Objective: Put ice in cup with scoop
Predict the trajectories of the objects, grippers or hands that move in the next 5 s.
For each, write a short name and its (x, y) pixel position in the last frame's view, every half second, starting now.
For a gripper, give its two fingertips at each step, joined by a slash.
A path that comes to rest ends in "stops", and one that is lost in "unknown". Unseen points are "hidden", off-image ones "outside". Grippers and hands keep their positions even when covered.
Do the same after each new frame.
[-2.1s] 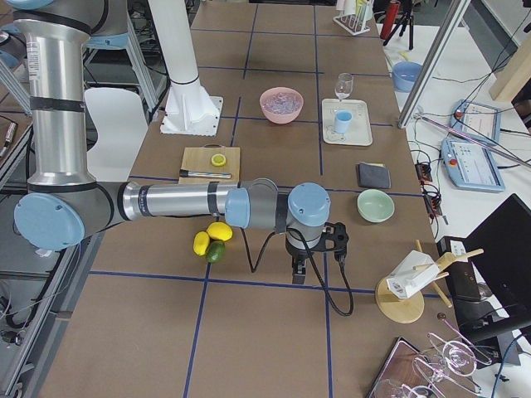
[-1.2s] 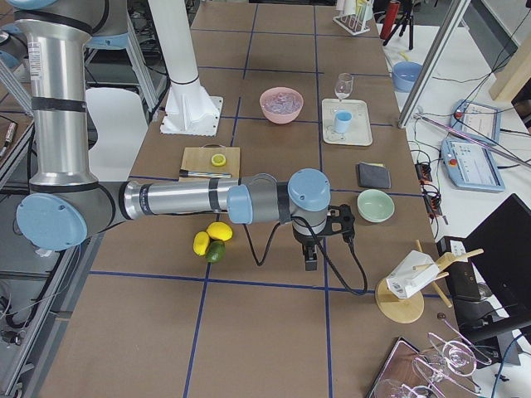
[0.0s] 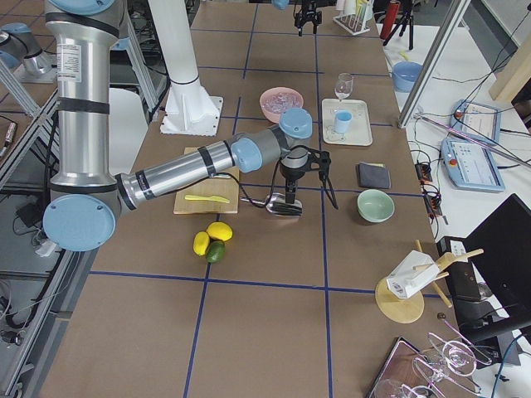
metal scoop: (280, 204) (280, 204) (280, 204) (280, 204) (280, 204) (280, 204) (281, 201) (291, 184) (307, 164) (318, 147) (320, 138)
robot's left gripper: (314, 36)/(300, 38) (314, 45)/(300, 46) (314, 52)/(299, 54) (312, 56)/(297, 58) (312, 57)/(297, 59) (312, 57)/(297, 59) (312, 57)/(297, 59) (312, 57)/(297, 58) (312, 56)/(297, 58) (312, 56)/(297, 58) (309, 60)/(293, 61)
robot's right gripper: (292, 179)/(290, 202) (274, 172)/(270, 193) (262, 184)/(258, 204) (255, 190)/(251, 209) (252, 194)/(249, 209) (250, 201)/(249, 208) (251, 202)/(250, 207) (261, 184)/(261, 189) (283, 158)/(283, 163) (287, 164)/(289, 169) (294, 155)/(298, 158)

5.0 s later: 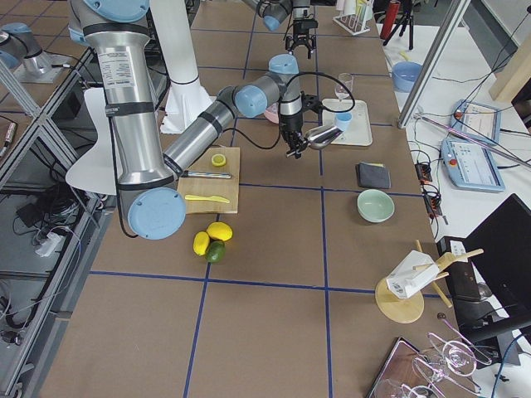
metal scoop: (320, 138) (308, 123) (299, 113) (292, 106) (287, 101) (284, 100) stops
robot's left gripper: (309, 60)/(293, 61) (292, 80)/(275, 78) (284, 96)/(267, 94) (288, 97)/(271, 96) stops
robot's right gripper: (294, 155)/(297, 158) (289, 138)/(294, 140) (281, 127)/(286, 129) (275, 117)/(280, 118) (272, 114)/(277, 115) (273, 110)/(278, 111) (277, 105)/(282, 105) stops

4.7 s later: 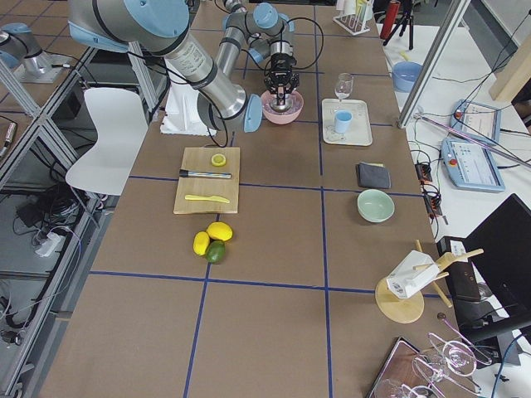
robot's right gripper: (278, 105)/(283, 105) (278, 105)/(283, 105) (277, 106)/(282, 106) (278, 108)/(283, 108) (279, 113)/(284, 113) (279, 124)/(284, 123) (280, 129)/(285, 128) (282, 131)/(286, 130) (283, 130)/(288, 129) stops

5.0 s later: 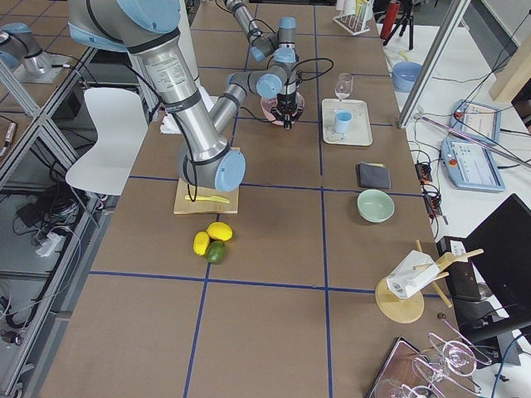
metal scoop: (287, 104) (299, 98) (311, 91) (322, 88) (332, 99) (336, 104) (335, 106) (334, 107) (334, 109) stops
robot's left gripper: (294, 94)/(277, 94) (296, 92)/(279, 92) (302, 81)/(285, 81) (318, 60)/(304, 63) (332, 31)/(320, 37) (334, 11)/(325, 19) (332, 4)/(324, 12) (331, 2)/(323, 10) outside/(323, 6) stops
robot's right gripper: (285, 127)/(290, 127) (288, 123)/(293, 123) (297, 113)/(302, 114) (309, 108)/(314, 110) (316, 120)/(321, 122) (314, 125)/(319, 127) (315, 122)/(320, 124) (312, 120)/(316, 123) (308, 123)/(311, 125) (313, 122)/(317, 124) (315, 120)/(319, 122)

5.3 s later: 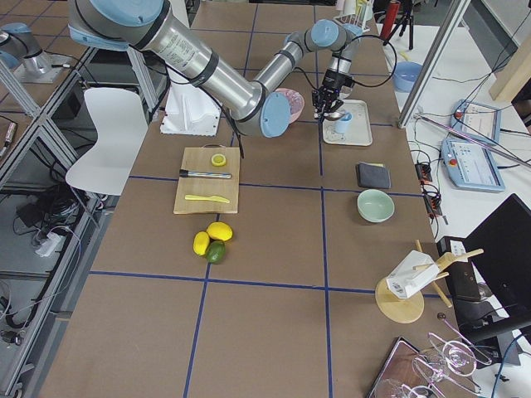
metal scoop: (334, 113) (334, 113) (334, 113) (333, 114) (330, 117) (331, 132) (332, 150) (327, 171) (310, 193) (300, 196) (291, 198)
robot's right gripper: (316, 120)/(320, 122) (317, 120)/(321, 121) (318, 120)/(322, 122) (318, 119)/(323, 121) (312, 126)/(317, 127) (315, 143)/(320, 145) (314, 164)/(318, 167) (292, 180)/(293, 184) (275, 197)/(275, 201) (263, 200)/(263, 205) (256, 203)/(256, 207)

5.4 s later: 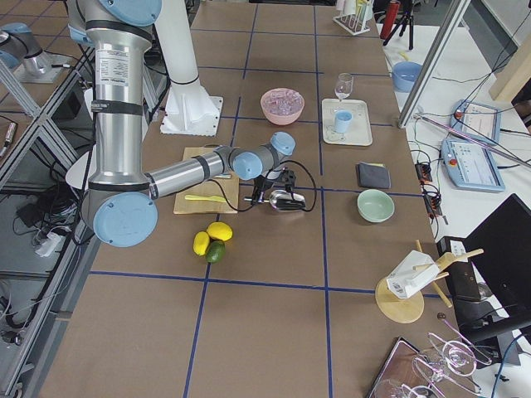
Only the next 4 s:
robot's left gripper: outside outside outside outside/(322, 2) outside/(312, 4) outside outside stops
robot's right gripper: (253, 200)/(253, 204) (257, 193)/(256, 207) (287, 185)/(286, 206) (318, 204)/(317, 227) (321, 217)/(325, 243) (311, 220)/(316, 248) (302, 230)/(306, 259) (298, 237)/(302, 266) (295, 245)/(296, 275)

